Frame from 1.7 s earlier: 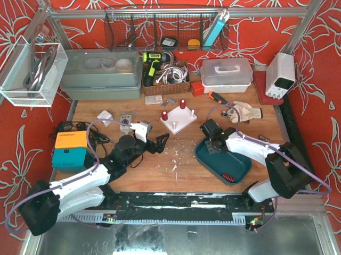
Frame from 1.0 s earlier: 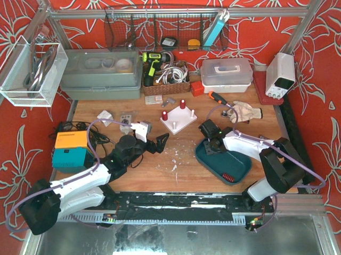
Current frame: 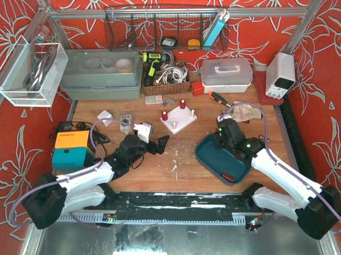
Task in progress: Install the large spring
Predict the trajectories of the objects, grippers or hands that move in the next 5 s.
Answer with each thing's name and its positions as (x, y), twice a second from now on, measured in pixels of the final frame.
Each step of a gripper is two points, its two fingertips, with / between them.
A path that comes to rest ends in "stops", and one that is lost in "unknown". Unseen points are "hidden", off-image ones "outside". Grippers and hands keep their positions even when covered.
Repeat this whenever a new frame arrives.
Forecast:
red coil spring: (218, 131) (206, 125) (188, 134) (179, 140) (175, 141) (175, 135) (176, 126) hidden hidden hidden hidden
robot's left gripper: (151, 129)/(168, 136) (149, 127)/(166, 131) (166, 130)/(175, 134) (175, 138)/(182, 141) (177, 139)/(181, 141) (175, 139)/(179, 140) (171, 122)/(176, 123) (170, 117)/(176, 119) (173, 118)/(178, 120) (172, 122)/(177, 124) (168, 120)/(181, 125)
robot's right gripper: (216, 134)/(222, 133) (205, 126)/(210, 124) (182, 138)/(187, 134) (176, 144)/(180, 139) (176, 144)/(180, 139) (173, 147)/(184, 133) (200, 128)/(221, 121) (209, 127)/(231, 124) (210, 127)/(231, 124) (209, 128)/(231, 124) (208, 130)/(229, 126)

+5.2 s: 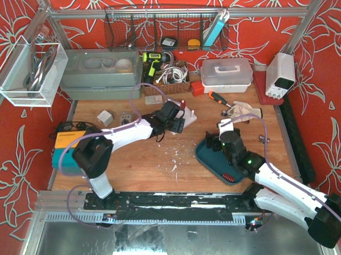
robot's left gripper: (166, 118)/(182, 123) (161, 119)/(180, 124) (164, 123)/(182, 130) (166, 135)/(181, 143) (154, 147)/(170, 150) (154, 147)/(172, 147) (155, 145)/(173, 148) (155, 146)/(172, 149) (153, 146)/(170, 150) (152, 143)/(169, 148) (151, 143)/(169, 148)
robot's right gripper: (207, 132)/(227, 128) (210, 147)/(223, 144) (209, 149)/(222, 148) (214, 150)/(227, 150) (216, 155)/(229, 156) (215, 160)/(228, 162) (221, 165)/(237, 174) (220, 157)/(230, 175) (221, 163)/(228, 181) (225, 162)/(229, 175) (226, 162)/(228, 169)

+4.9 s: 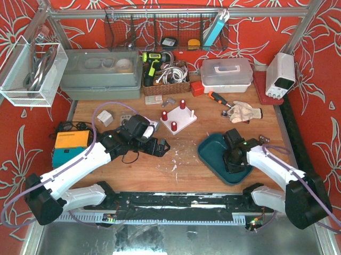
red coil spring: hidden hidden (229, 158) (221, 142) (201, 128) (186, 124) (183, 125) (186, 123) (190, 121) hidden hidden
robot's left gripper: (152, 143)/(169, 148) (150, 143)/(168, 148) (150, 143)/(168, 147) (148, 136)/(167, 139) (170, 127)/(178, 127) (178, 125)/(187, 124) (181, 128)/(190, 128) (183, 128)/(188, 128) (186, 114)/(192, 115) (191, 104)/(197, 106) (191, 104)/(197, 106)
robot's right gripper: (226, 162)/(228, 169) (228, 159)/(231, 167) (228, 157)/(231, 162) (226, 133)/(231, 137) (194, 126)/(200, 124) (182, 131)/(187, 126) (181, 131)/(184, 125) (181, 132)/(186, 126) (200, 145)/(219, 138) (212, 153)/(233, 149) (214, 153)/(235, 149)

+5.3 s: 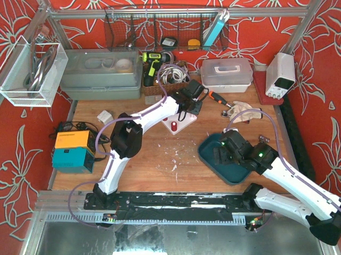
robot's left gripper: (191, 106)/(196, 108) (192, 106)/(197, 107) (191, 106)/(197, 108) (189, 109)/(195, 111) (183, 106)/(196, 110) (154, 94)/(176, 99) (119, 104)/(141, 105) (116, 119)/(135, 120) (113, 120)/(132, 121) (111, 124)/(130, 124) (111, 124)/(130, 124)
robot's right gripper: (215, 153)/(236, 149) (215, 153)/(237, 149) (216, 153)/(237, 149) (216, 153)/(237, 149) (214, 147)/(236, 142) (221, 111)/(245, 108) (239, 107)/(261, 108) (244, 118)/(265, 119) (237, 121)/(257, 121) stops

